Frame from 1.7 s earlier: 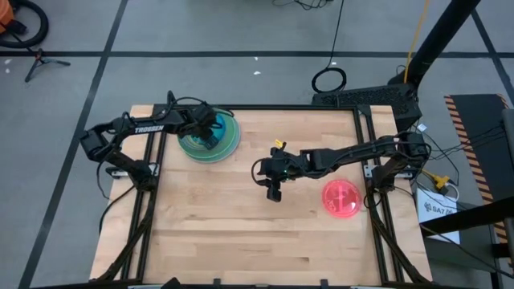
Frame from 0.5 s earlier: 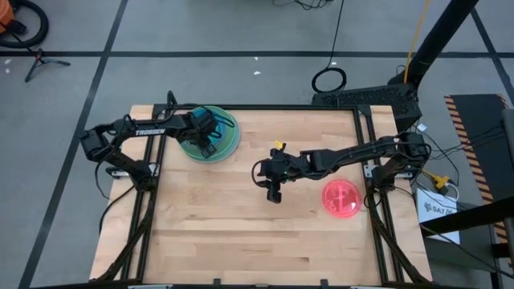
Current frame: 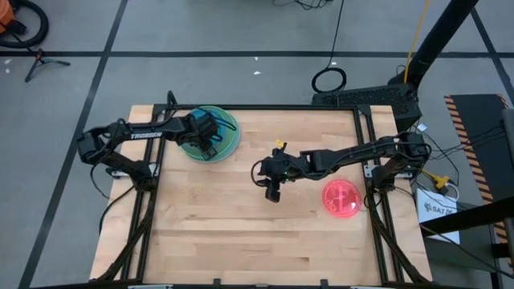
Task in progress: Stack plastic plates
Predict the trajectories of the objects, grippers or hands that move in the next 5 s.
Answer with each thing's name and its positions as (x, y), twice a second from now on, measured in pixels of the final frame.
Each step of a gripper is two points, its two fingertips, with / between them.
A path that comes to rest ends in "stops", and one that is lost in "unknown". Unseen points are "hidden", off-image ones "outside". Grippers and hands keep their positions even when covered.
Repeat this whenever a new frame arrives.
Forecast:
translucent pink plate: (341, 198) (341, 198) (341, 198) (341, 198) (341, 198) (337, 191) (308, 177) (270, 153) (234, 138) (214, 133) (207, 133)
robot's left gripper: (206, 139)/(209, 144) (228, 135)/(229, 141) (222, 137)/(223, 143) (221, 133)/(223, 140) (221, 132)/(223, 139) (221, 132)/(223, 139) (223, 129)/(225, 135) (200, 119)/(203, 126) (194, 122)/(197, 129) stops
robot's right gripper: (257, 181)/(258, 175) (280, 203)/(284, 199) (311, 214)/(317, 211) (319, 200)/(325, 196) (323, 202)/(328, 199) (321, 200)/(322, 200) (301, 189)/(302, 189) (272, 167)/(272, 167) (242, 153)/(242, 153) (227, 148)/(227, 148) (221, 144)/(221, 144)

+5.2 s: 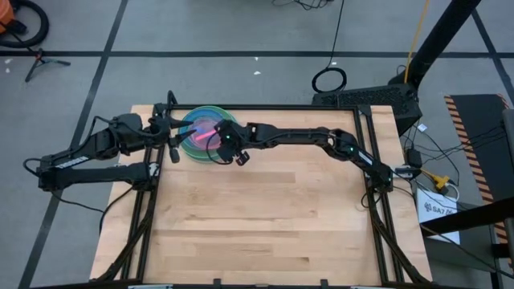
robot's left gripper: (194, 123)/(196, 130) (194, 123)/(196, 130) (194, 123)/(197, 130) (194, 123)/(196, 130) (195, 125)/(197, 132) (210, 133)/(212, 139) (212, 137)/(214, 142) (205, 128)/(208, 132) (207, 130)/(209, 134) (200, 125)/(203, 129) (207, 127)/(211, 132)
robot's right gripper: (221, 144)/(221, 144) (221, 142)/(220, 140) (221, 142)/(219, 136) (215, 132)/(216, 126) (228, 145)/(228, 138) (261, 173)/(261, 166) (262, 189)/(261, 183) (268, 174)/(268, 170) (269, 176)/(269, 172) (268, 175)/(267, 171) (265, 176)/(264, 171)

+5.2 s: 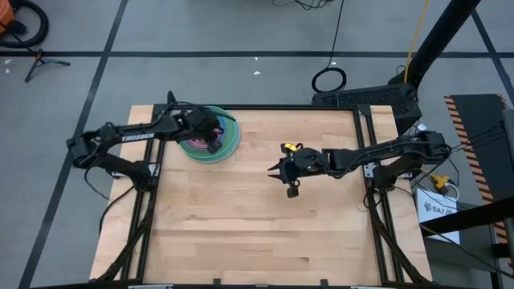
robot's left gripper: (214, 129)/(217, 133) (225, 138)/(226, 144) (226, 152)/(227, 158) (214, 158)/(214, 165) (207, 160)/(207, 167) (206, 163)/(207, 169) (207, 163)/(207, 169) (206, 156)/(207, 162) stops
robot's right gripper: (267, 174)/(267, 170) (285, 163)/(285, 159) (302, 157)/(303, 153) (315, 152)/(316, 148) (321, 150)/(323, 147) (327, 147)/(329, 144) (327, 146)/(329, 143) (324, 149)/(326, 145) stops

